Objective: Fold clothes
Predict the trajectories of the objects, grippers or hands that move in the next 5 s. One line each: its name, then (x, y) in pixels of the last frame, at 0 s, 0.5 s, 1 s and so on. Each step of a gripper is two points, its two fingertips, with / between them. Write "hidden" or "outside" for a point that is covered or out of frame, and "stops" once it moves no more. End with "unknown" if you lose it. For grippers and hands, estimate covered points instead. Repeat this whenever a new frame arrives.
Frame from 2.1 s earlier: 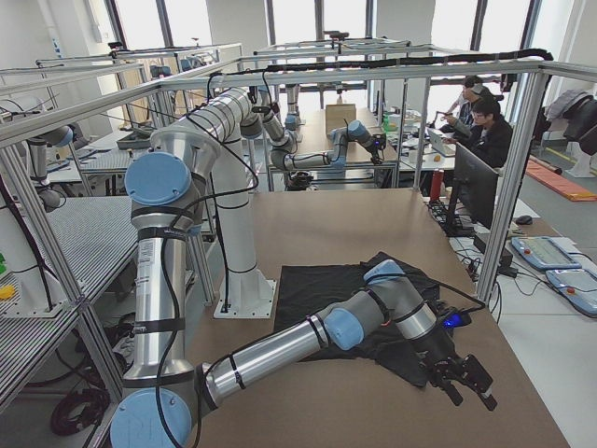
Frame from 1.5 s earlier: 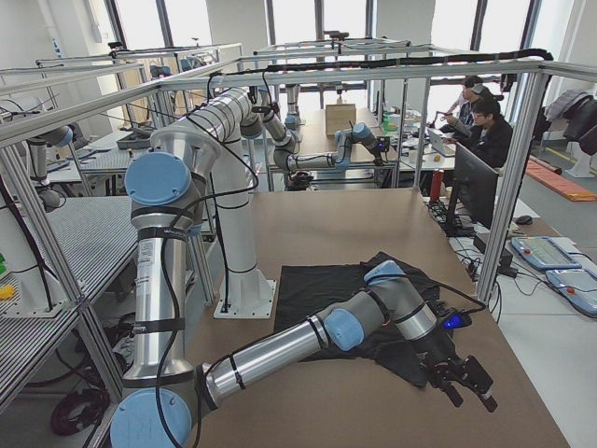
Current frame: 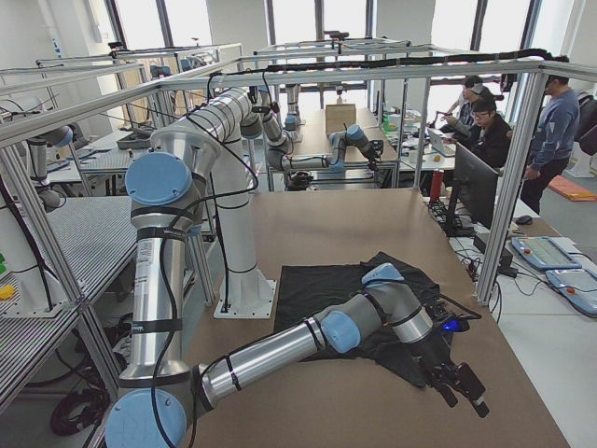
left gripper: (453, 405)/(484, 415) (444, 399)/(465, 406) (434, 394)/(447, 397) (426, 392)/(433, 392) (420, 395)/(427, 396) (418, 388)/(424, 389) (417, 378)/(421, 378) (415, 364)/(418, 364) (412, 345)/(415, 344) (408, 325)/(411, 325) (408, 320)/(411, 318)

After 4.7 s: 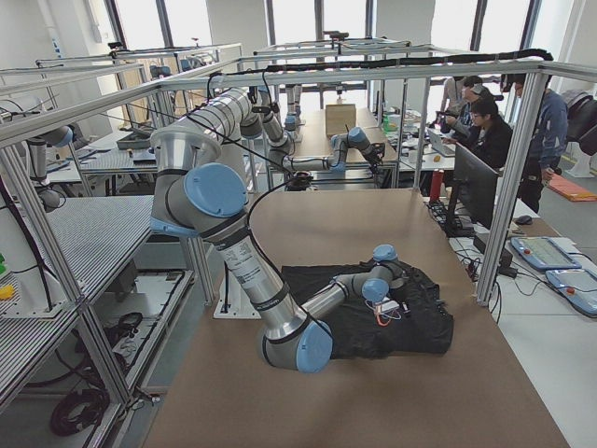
left gripper: (407, 317)/(409, 316) (409, 321)/(412, 319) (412, 325)/(416, 323) (418, 329)/(423, 328) (421, 331)/(427, 330) (424, 333)/(431, 332) stops
right gripper: (373, 174)/(379, 173) (377, 177)/(383, 176) (384, 187)/(389, 186) (395, 209)/(399, 207) (392, 226)/(395, 224) (388, 242)/(391, 240) (384, 253)/(387, 251) (381, 253)/(384, 252) (381, 252)/(383, 251) (382, 253)/(384, 253) (384, 257)/(386, 256)

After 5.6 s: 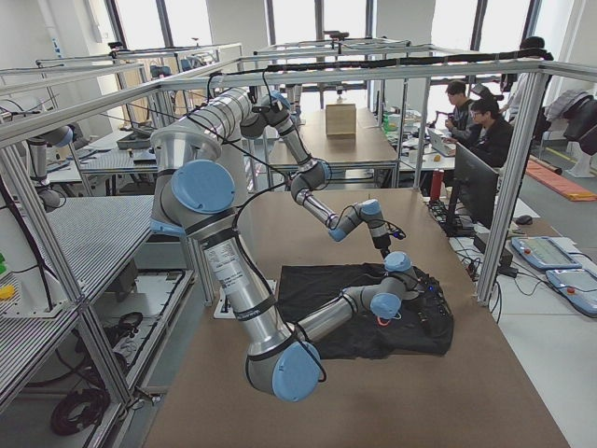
left gripper: (425, 335)/(431, 334) (413, 336)/(419, 335) (401, 337)/(407, 337) (367, 340)/(374, 339) (326, 343)/(333, 343) (298, 350)/(306, 350) (274, 357)/(281, 356) (270, 360)/(277, 359) (270, 359)/(275, 359) (272, 355)/(275, 355) (272, 353)/(275, 353)
right gripper: (387, 261)/(390, 260) (377, 261)/(380, 259) (367, 260)/(371, 258) (357, 258)/(360, 257) (347, 257)/(351, 256) (345, 258)/(349, 257) (343, 258)/(347, 258) (343, 258)/(347, 257) (343, 258)/(347, 256) (342, 258)/(346, 256) (326, 260)/(329, 258)

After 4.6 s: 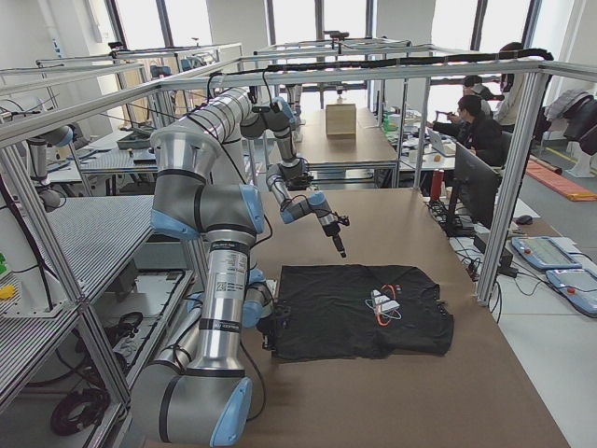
black T-shirt: (361, 312) (361, 312) (362, 312) (362, 312) (362, 312) (362, 311) (362, 311) (367, 310) (376, 310) (385, 310) (393, 310)
left gripper: (272, 355)/(275, 355) (272, 352)/(275, 352) (272, 350)/(275, 350) (272, 349)/(275, 349) (272, 348)/(275, 348) (273, 347)/(276, 347) (273, 347)/(276, 347) (295, 340)/(298, 340) (329, 330)/(332, 329) (362, 330)/(366, 329) (396, 332)/(400, 331)
right gripper: (342, 258)/(346, 256) (322, 261)/(326, 259) (302, 264)/(306, 262) (290, 266)/(293, 265) (283, 268)/(285, 267) (282, 265)/(285, 265) (281, 263)/(284, 263) (296, 254)/(298, 254) (318, 242)/(321, 241) (342, 238)/(345, 237) (366, 237)/(369, 236)

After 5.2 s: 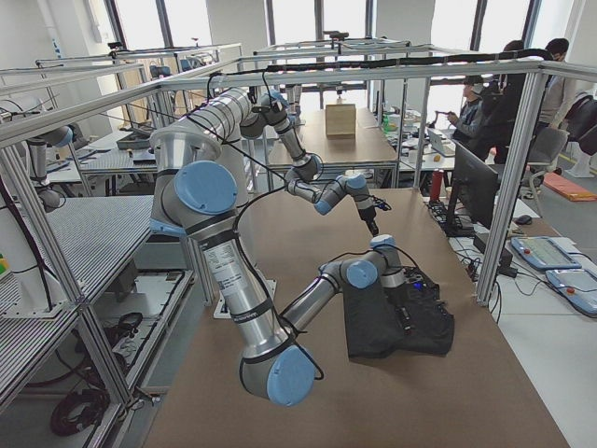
black T-shirt: (396, 310) (399, 311) (401, 312) (402, 313) (402, 313) (402, 313) (402, 313) (401, 314) (398, 315) (390, 315) (376, 317)
left gripper: (408, 333)/(411, 332) (420, 341)/(424, 340) (431, 349)/(437, 347) (427, 352)/(434, 350) (400, 347)/(406, 344) (381, 356)/(387, 354) (362, 364)/(368, 363) (356, 364)/(361, 364) (354, 357)/(356, 357) (338, 340)/(341, 340) (314, 325)/(317, 325)
right gripper: (375, 236)/(378, 235) (386, 244)/(389, 242) (397, 251)/(400, 250) (404, 256)/(408, 254) stops

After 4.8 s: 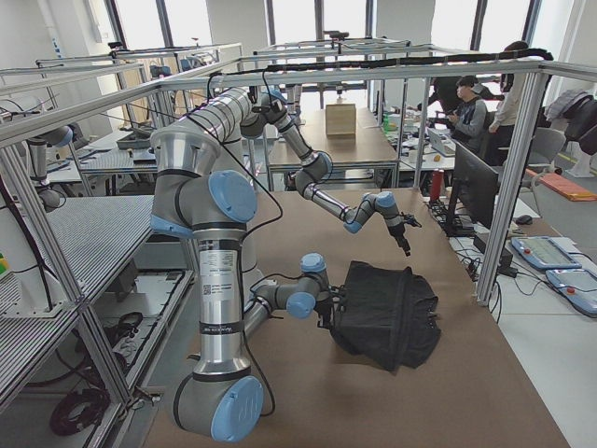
black T-shirt: (385, 315) (361, 318) (355, 318) (354, 318) (354, 318) (354, 318) (354, 318) (357, 316) (359, 313) (371, 307) (381, 302)
left gripper: (328, 329)/(331, 329) (290, 318)/(293, 318) (283, 315)/(289, 316) (304, 320)/(311, 320) (332, 327)/(338, 326) (336, 329)/(342, 328) (339, 330)/(345, 329) (337, 329)/(342, 328) (334, 327)/(339, 326) (339, 327)/(344, 326) (343, 328)/(348, 327)
right gripper: (407, 257)/(410, 255) (407, 257)/(411, 255) (405, 255)/(409, 253) (385, 258)/(389, 256) (361, 262)/(365, 261) (359, 263)/(363, 262) (357, 264)/(361, 263) (365, 262)/(368, 261) (374, 259)/(377, 259) (397, 258)/(400, 258) (418, 258)/(421, 257)

